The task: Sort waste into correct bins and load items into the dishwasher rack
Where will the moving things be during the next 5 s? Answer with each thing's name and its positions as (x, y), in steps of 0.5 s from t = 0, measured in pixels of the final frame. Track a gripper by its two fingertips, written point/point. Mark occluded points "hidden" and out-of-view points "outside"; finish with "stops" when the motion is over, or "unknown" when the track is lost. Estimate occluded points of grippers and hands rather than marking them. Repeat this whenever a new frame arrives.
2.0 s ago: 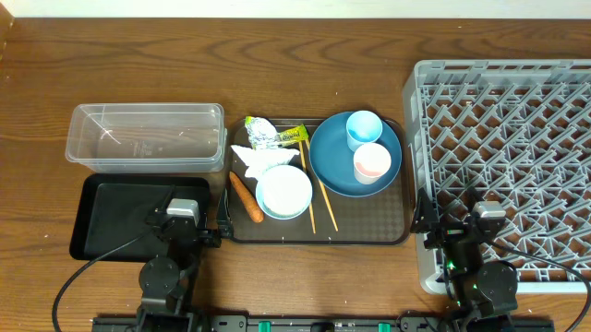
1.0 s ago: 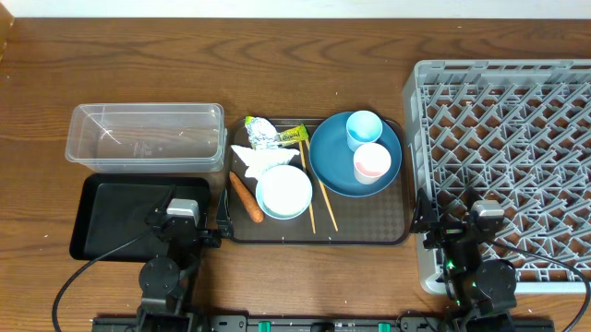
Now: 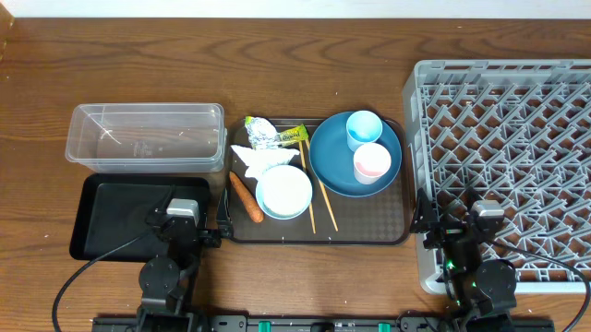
robot's left gripper: (176, 188)/(223, 191) (176, 188)/(223, 191) (176, 188)/(223, 191) (176, 188)/(223, 191) (180, 185)/(228, 190) (177, 174)/(226, 183) (169, 139)/(222, 138) (189, 132)/(236, 120) (205, 145)/(227, 135) (215, 149)/(237, 141) (220, 163)/(239, 154)

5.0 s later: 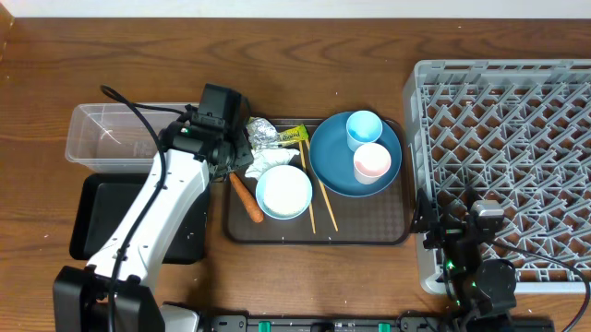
robot's left gripper: (220, 163)/(239, 154) (228, 161)/(246, 152) (233, 167)/(251, 160) (236, 170)/(252, 164) (245, 171)/(259, 166) (247, 170)/(256, 167) (243, 171)/(260, 165) (252, 167)/(253, 167) (246, 136)/(246, 136) (195, 123)/(196, 122) (150, 129)/(151, 128)

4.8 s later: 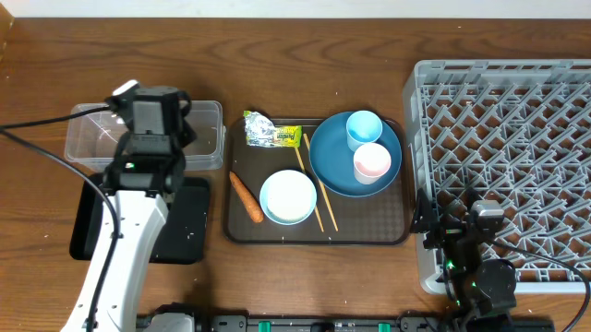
yellow-green foil wrapper: (271, 133) (271, 133) (271, 133) (271, 133) (271, 133) (271, 133) (271, 134) (272, 135) (258, 133) (222, 125) (187, 116)
robot's left gripper: (153, 126)/(154, 125) (157, 135)/(165, 129) (148, 128)/(171, 109) (206, 138)/(231, 125) (251, 136)/(276, 127) (256, 144)/(279, 136) (257, 150)/(280, 141) (266, 147)/(272, 145) (267, 121)/(268, 121) (244, 103)/(245, 103) (178, 120)/(179, 119)

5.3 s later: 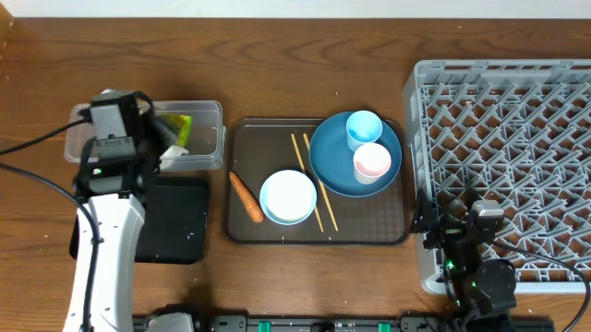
yellow-green foil wrapper: (160, 126) (157, 136) (166, 142) stops
robot's left gripper: (152, 132)/(152, 131) (149, 142)/(149, 141) (145, 153)/(166, 129) (152, 171)/(167, 154) (163, 212)/(164, 211) (184, 214)/(184, 214) (188, 206)/(188, 205) (193, 188)/(194, 187) (194, 184)/(194, 183) (197, 172)/(197, 171) (192, 179)/(193, 178)

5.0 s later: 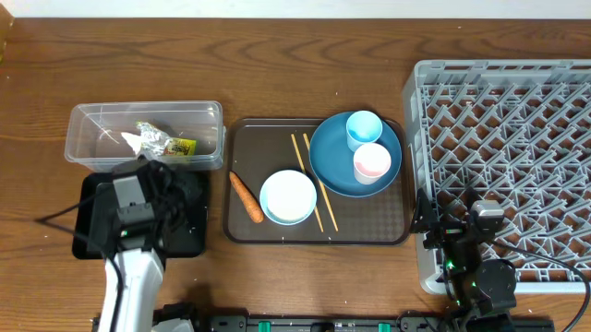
robot's left gripper: (192, 179)/(193, 178) (188, 195)/(190, 193) (214, 199)/(232, 193) (226, 202)/(243, 195) (231, 201)/(245, 195) (251, 202)/(265, 197) (243, 201)/(258, 196) (240, 204)/(255, 200) (241, 210)/(252, 206) (246, 207)/(257, 203) (247, 207)/(261, 201)

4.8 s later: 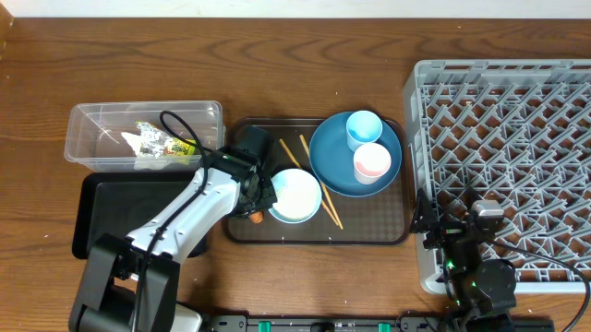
orange carrot: (247, 197) (247, 197) (245, 200) (227, 198) (209, 197) (163, 201) (136, 205) (132, 211) (131, 221) stops
robot's left gripper: (251, 206)/(262, 202) (244, 205)/(259, 200) (243, 210)/(252, 207) (242, 210)/(251, 206) (213, 206)/(222, 201) (158, 211)/(165, 202) (134, 218)/(139, 208) (130, 222)/(140, 203) (132, 210)/(144, 190) (194, 225)/(211, 210) (245, 206)/(264, 199)

